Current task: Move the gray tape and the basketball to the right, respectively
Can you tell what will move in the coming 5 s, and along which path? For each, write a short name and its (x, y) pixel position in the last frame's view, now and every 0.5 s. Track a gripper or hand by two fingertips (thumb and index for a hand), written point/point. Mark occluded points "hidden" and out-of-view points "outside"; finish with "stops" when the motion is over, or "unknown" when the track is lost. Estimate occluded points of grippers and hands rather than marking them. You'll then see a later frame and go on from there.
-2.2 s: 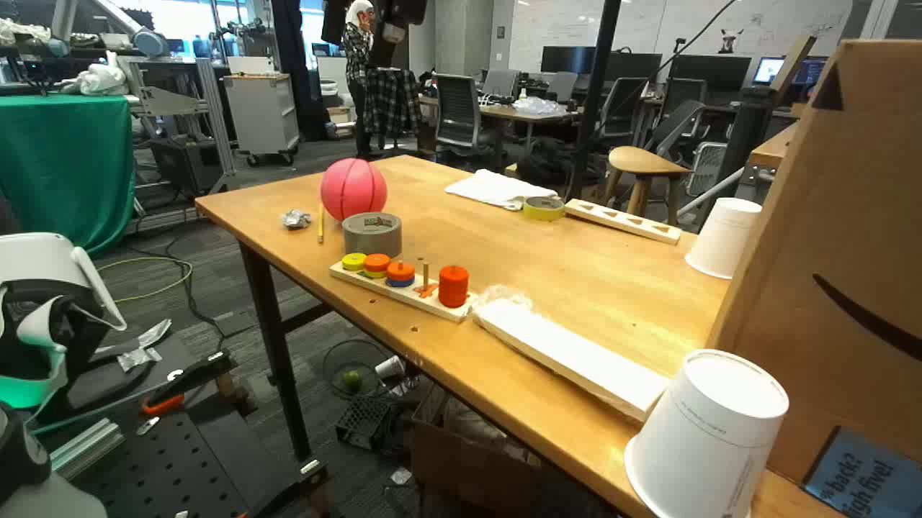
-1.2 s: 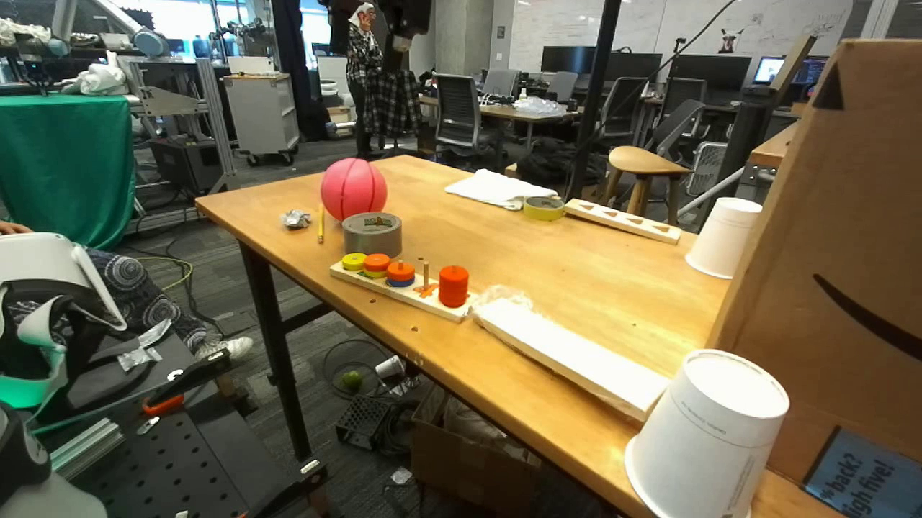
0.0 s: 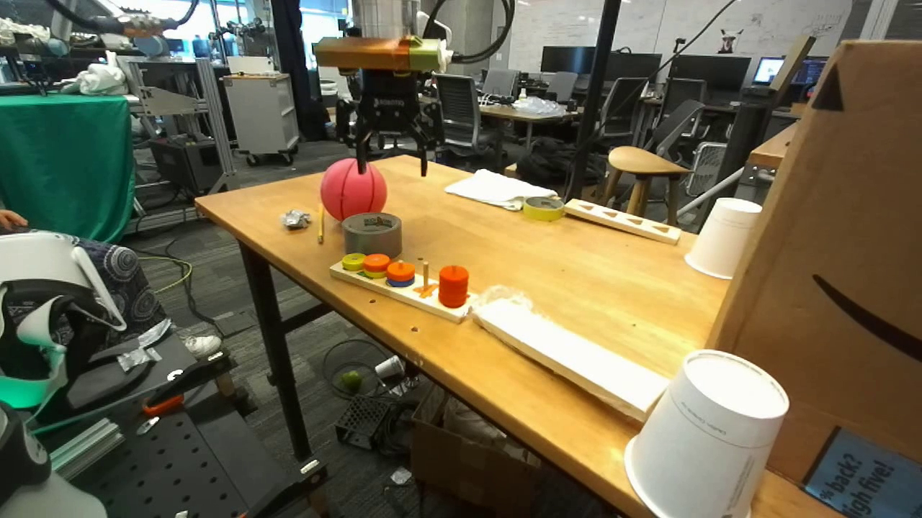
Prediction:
gray tape roll: (372, 236) (372, 236) (372, 236) (371, 236) (370, 237) (395, 219) (425, 202) (492, 195) (555, 198) (604, 226) (641, 249)
gripper: (422, 175)/(365, 173) (417, 200)/(361, 203) (416, 213)/(362, 216) (414, 229)/(371, 230) (400, 241)/(389, 241) (411, 228)/(407, 228) (450, 192)/(446, 193) (504, 166)/(501, 168) (589, 172)/(586, 176) (667, 199)/(664, 204) (661, 229)/(658, 233)

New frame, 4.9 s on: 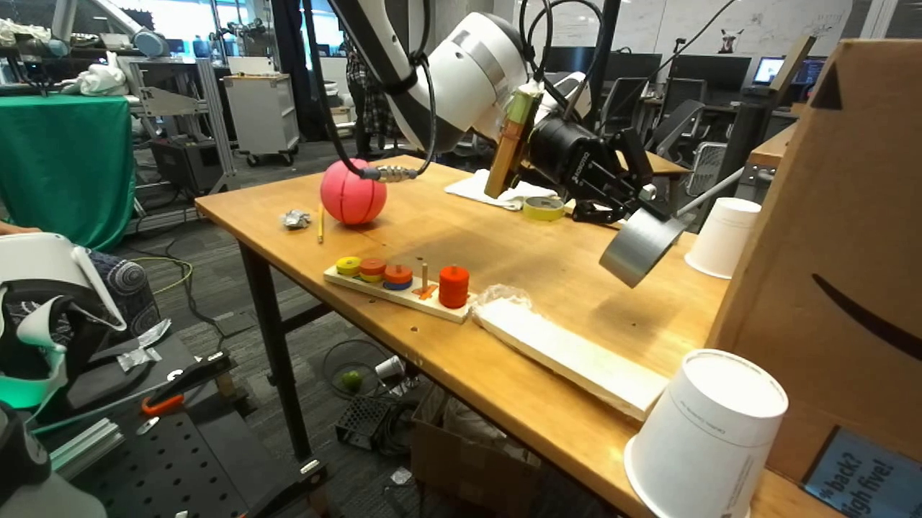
gray tape roll: (640, 248) (646, 255) (651, 262) (657, 268) (662, 273) (669, 279) (673, 287) (675, 298) (677, 305) stops
human hand: (26, 235)/(42, 232) (24, 235)/(40, 232) (23, 235)/(39, 233) (22, 235)/(37, 233) (22, 235)/(37, 233) (17, 235)/(31, 233) outside outside outside (35, 176)/(28, 198) (52, 187)/(45, 208)
gripper: (666, 220)/(662, 224) (666, 237)/(662, 240) (672, 243)/(669, 246) (685, 248)/(681, 251) (687, 258)/(683, 261) (686, 266)/(668, 276) (695, 204)/(651, 233) (650, 115)/(609, 149) (485, 114)/(461, 124) (352, 95)/(328, 93) (276, 119)/(240, 117)

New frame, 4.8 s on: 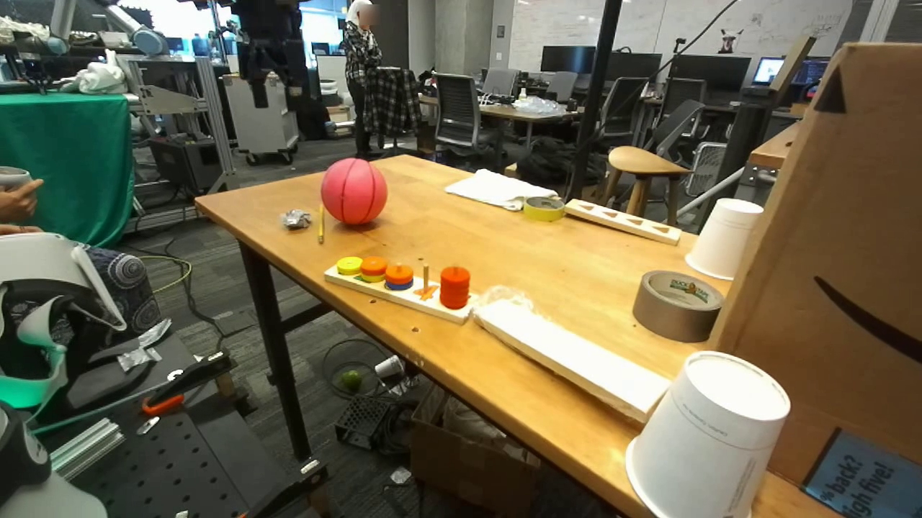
pink basketball: (353, 191) (353, 191) (353, 191) (363, 196) (395, 205) (416, 215) (426, 228) (466, 242) (530, 257) (578, 275) (614, 294)
human hand: (42, 181)/(35, 203) (67, 195)/(60, 216) (44, 226)/(56, 227) (39, 231)/(55, 230) stops
gripper: (294, 111)/(264, 108) (268, 129)/(225, 126) (298, 140)/(256, 129) (353, 181)/(323, 159) (445, 176)/(406, 163) (498, 132)/(446, 141) (355, 89)/(311, 90) (292, 128)/(248, 112) (316, 184)/(275, 161) (350, 221)/(310, 195) (403, 234)/(358, 213)

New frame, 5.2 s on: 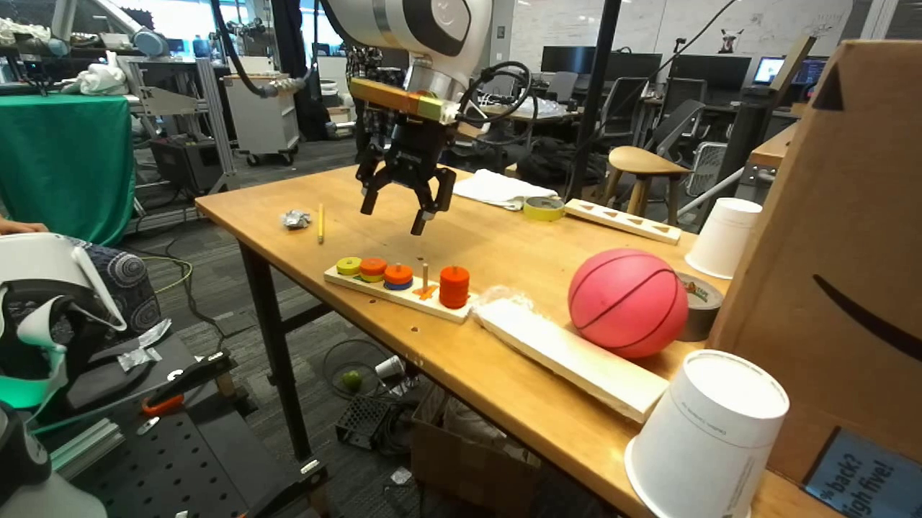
pink basketball: (628, 302) (600, 292) (575, 279) (588, 286) (597, 291) (599, 291) (601, 292) (601, 292) (601, 292) (610, 297) (638, 311)
gripper: (413, 235)/(367, 215) (451, 238)/(403, 222) (470, 254)/(427, 230) (514, 262)/(465, 247) (549, 170)/(488, 186) (524, 135)/(475, 161) (453, 164)/(414, 171) (429, 188)/(393, 186) (463, 227)/(425, 221) (526, 271)/(486, 254) (592, 280)/(542, 264)

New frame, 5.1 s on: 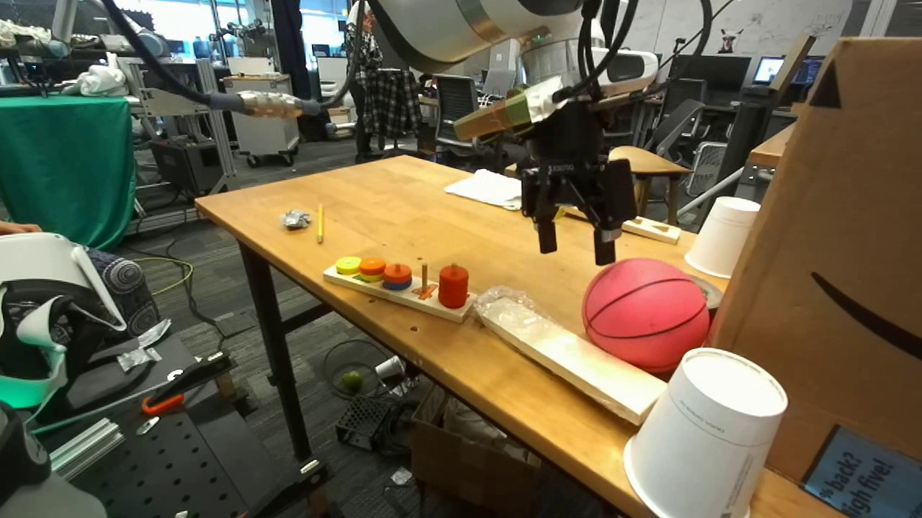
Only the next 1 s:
pink basketball: (645, 315) (624, 302) (601, 292)
human hand: (26, 233)/(42, 232) (20, 234)/(34, 232) (10, 235)/(22, 233)
gripper: (603, 266)/(550, 255) (564, 221)/(515, 222) (549, 223)/(502, 222)

